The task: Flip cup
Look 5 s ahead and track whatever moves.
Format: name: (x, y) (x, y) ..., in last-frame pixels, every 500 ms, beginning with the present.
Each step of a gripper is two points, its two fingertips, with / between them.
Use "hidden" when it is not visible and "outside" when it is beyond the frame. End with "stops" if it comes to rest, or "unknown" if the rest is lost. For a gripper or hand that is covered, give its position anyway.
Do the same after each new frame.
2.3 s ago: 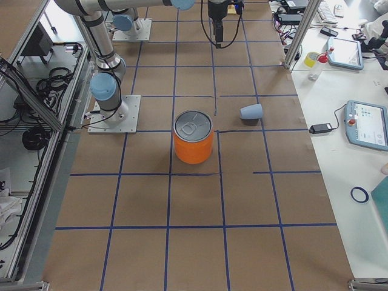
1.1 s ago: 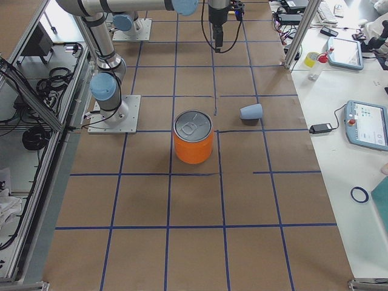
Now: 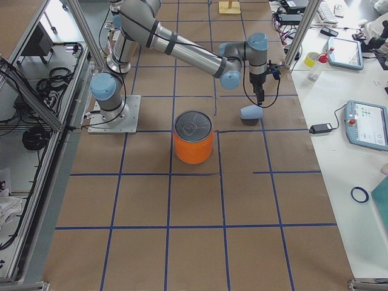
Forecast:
light blue cup: (251, 112) (251, 112) (251, 112) (251, 112) (251, 112) (251, 112) (251, 110) (247, 93) (240, 71) (232, 62) (225, 56)
robot's right gripper: (256, 94)/(260, 105) (258, 102)/(262, 114) (254, 104)/(258, 116) (252, 106)/(256, 118) (253, 109)/(256, 121) (253, 111)/(256, 120) (255, 111)/(256, 115) (253, 96)/(255, 99) (243, 72)/(244, 75) (233, 60)/(234, 63) (228, 58)/(228, 60)

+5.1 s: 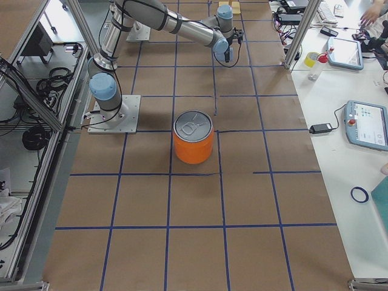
light blue cup: (224, 55) (223, 54) (222, 53) (220, 52) (219, 51) (217, 50) (216, 51) stops
robot's right gripper: (228, 57)/(228, 60) (225, 54)/(225, 57) (225, 56)/(226, 58) (223, 56)/(226, 58) (219, 52)/(222, 53) (216, 51)/(219, 51) (216, 53)/(220, 52) (214, 55)/(218, 54) (212, 55)/(221, 54) (211, 53)/(223, 52) (217, 45)/(231, 45)

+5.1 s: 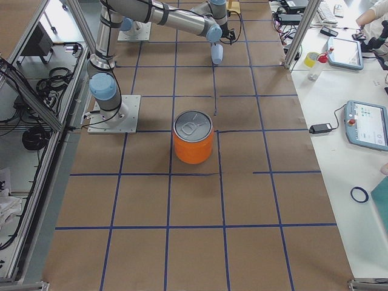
light blue cup: (217, 54) (215, 54) (214, 54) (214, 54) (214, 54) (214, 54) (216, 53) (226, 45) (233, 34) (235, 23) (233, 21)
robot's left gripper: outside outside (208, 5)/(208, 12) (214, 29)/(214, 32) (216, 41)/(217, 42) (217, 47)/(218, 47) (218, 47)/(218, 47) (231, 38)/(231, 38) (239, 28)/(239, 29) (237, 21)/(236, 21) (233, 21)/(232, 21)
robot's right gripper: (217, 45)/(232, 45) (222, 39)/(237, 45) (213, 39)/(224, 49) (213, 44)/(218, 57) (214, 47)/(215, 60) (221, 38)/(223, 50) (221, 32)/(224, 43) (217, 34)/(219, 46) (217, 32)/(218, 44) stops

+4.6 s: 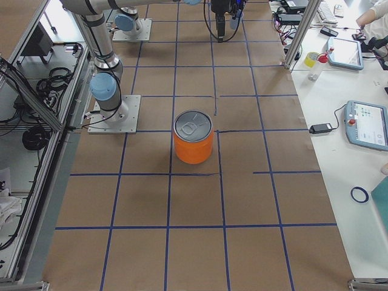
light blue cup: (235, 20) (233, 22) (230, 23) stops
robot's left gripper: (236, 20)/(235, 20) (232, 21)/(231, 22) (230, 23)/(230, 23) (234, 14)/(229, 20) outside/(221, 7) outside outside stops

